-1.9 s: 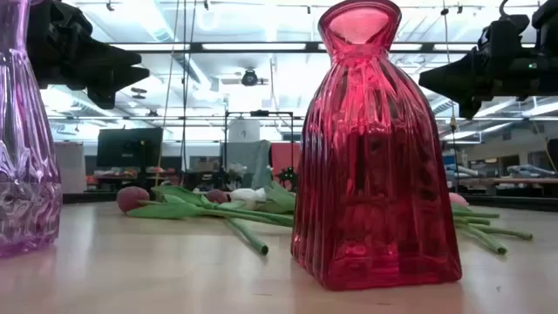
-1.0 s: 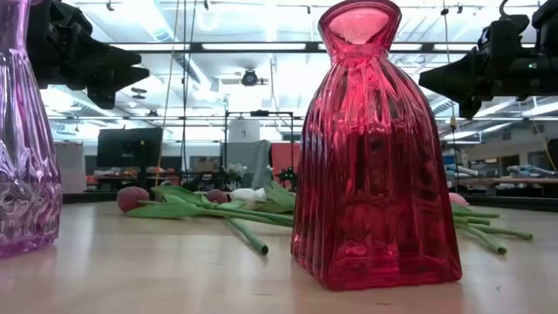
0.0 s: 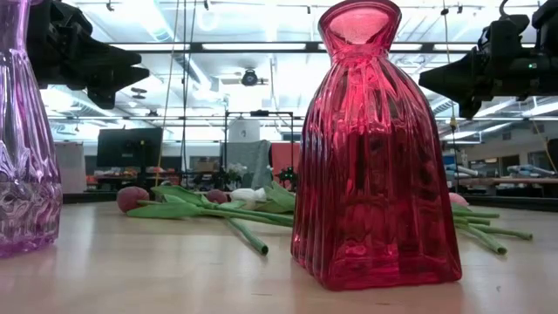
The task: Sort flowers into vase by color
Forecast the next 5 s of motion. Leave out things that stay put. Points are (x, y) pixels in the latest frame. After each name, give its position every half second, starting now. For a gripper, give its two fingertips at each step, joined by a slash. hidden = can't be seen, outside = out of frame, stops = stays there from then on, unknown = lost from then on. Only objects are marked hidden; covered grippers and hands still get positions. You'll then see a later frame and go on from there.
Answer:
robot's left gripper: (148, 73)/(140, 60) (148, 73)/(140, 60) (147, 53)/(139, 35) (145, 37)/(136, 18) (145, 38)/(136, 18) (127, 4)/outside (156, 32)/(148, 13) (154, 31)/(143, 10) (159, 32)/(150, 11) (166, 46)/(160, 27) (166, 50)/(161, 33)
robot's right gripper: (419, 79)/(418, 84) (419, 79)/(418, 84) (419, 79)/(418, 84) (424, 50)/(422, 58) (427, 39)/(423, 48) (386, 49)/(384, 56) (344, 73)/(345, 78) (340, 69)/(342, 74) (349, 119)/(352, 122) (338, 179)/(346, 180) (336, 208)/(342, 205)

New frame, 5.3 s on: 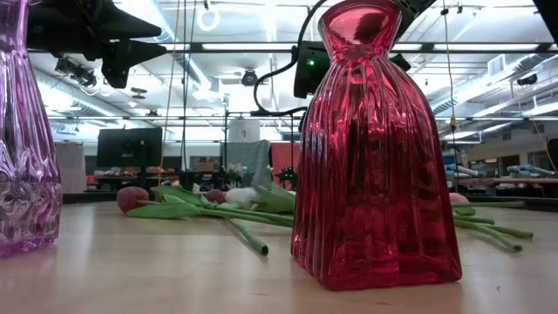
purple tulip: (340, 201) (266, 73) (242, 10) hidden hidden hidden (199, 10) (223, 18) (232, 20) stops
robot's left gripper: (166, 50)/(161, 33) (163, 57)/(157, 40) (161, 64)/(154, 47) (161, 66)/(157, 49) (161, 69)/(156, 53) (162, 71)/(159, 55) (163, 30)/(148, 9) outside outside outside outside
robot's right gripper: (346, 211)/(347, 210) (288, 78)/(288, 79) outside outside outside outside outside outside outside outside outside

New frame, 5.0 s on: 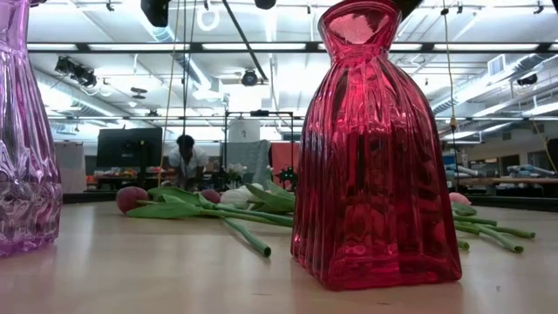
purple glass vase: (19, 135) (19, 135) (19, 135) (19, 135) (19, 135) (24, 134) (29, 133) stops
purple tulip: (235, 21) (232, 19) (186, 17) (107, 17) hidden hidden hidden (31, 34) (31, 52) stops
purple tulip: (340, 211) (340, 211) (340, 211) (340, 211) (340, 211) (340, 211) (340, 211) (340, 211) (340, 211) (342, 210) (323, 183)
red tulip: (429, 217) (429, 217) (429, 217) (429, 217) (429, 217) (429, 217) (429, 217) (429, 217) (429, 217) (432, 217) (440, 215)
robot's left gripper: outside outside outside outside outside outside outside outside (157, 48)/(151, 43) (165, 49)/(159, 45) (161, 38)/(155, 30)
robot's right gripper: outside outside outside outside outside/(267, 13) (264, 3)/(271, 24) (267, 19)/(273, 38) (269, 24)/(275, 44) (301, 175)/(311, 178) (310, 209)/(316, 209) (322, 202)/(322, 202)

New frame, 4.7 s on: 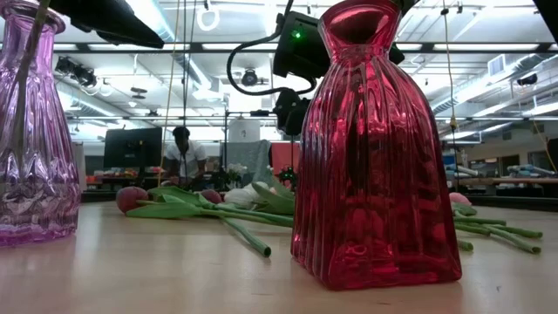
purple tulip: (344, 209) (310, 166) (225, 38) (223, 35) (221, 31) (217, 33) (214, 35) hidden hidden (36, 27) (33, 45)
robot's left gripper: (164, 45)/(158, 40) (161, 37)/(155, 29) (182, 21)/(178, 13) (203, 28)/(201, 19) (221, 20)/(219, 9) (228, 25)/(227, 19) outside outside outside outside (89, 14)/outside
robot's right gripper: (316, 211)/(319, 212) (313, 161)/(313, 162) (229, 39)/(230, 40) outside outside outside outside (260, 23)/(265, 37) (281, 64)/(286, 75) (281, 63)/(286, 74) (321, 108)/(327, 118)

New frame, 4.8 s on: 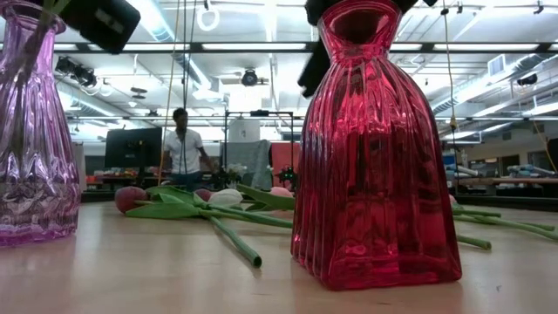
red tulip: (443, 214) (444, 213) (444, 213) (413, 161) (360, 74) (324, 6) (352, 12) (351, 27) (349, 42) (347, 57) (347, 57)
pink tulip: (446, 213) (446, 213) (446, 213) (441, 214) (431, 215) (423, 216) stops
robot's left gripper: outside (92, 31)/(53, 5) (112, 33)/(88, 11) (109, 26)/(84, 3) (114, 3)/outside outside (132, 1)/outside (134, 1)/outside (133, 2)/outside (133, 6)/outside (133, 7)/outside
robot's right gripper: (300, 84)/(305, 96) (354, 158)/(362, 161) (394, 211)/(402, 207) (395, 213)/(396, 213) (289, 54)/(289, 55) outside outside outside outside/(348, 8) (334, 112)/(335, 122) (383, 182)/(392, 182)

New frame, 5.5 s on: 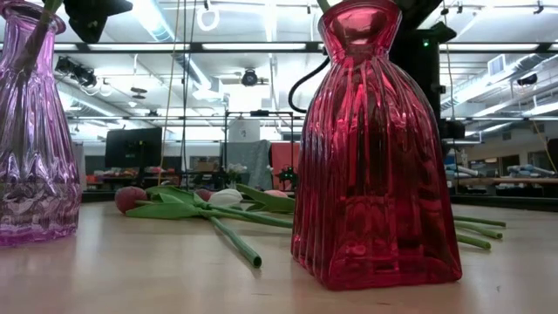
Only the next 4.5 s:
pink tulip: (423, 216) (423, 216) (423, 216) (423, 216) (423, 216) (423, 216) (423, 216) (436, 213) (444, 193) hidden
robot's right gripper: (415, 201)/(424, 197) (410, 200)/(417, 197) (415, 200)/(421, 195) (414, 195)/(418, 192) (417, 179)/(424, 180) (381, 177)/(391, 178) (397, 198)/(414, 197) (400, 211)/(408, 210) (381, 193)/(382, 193) outside

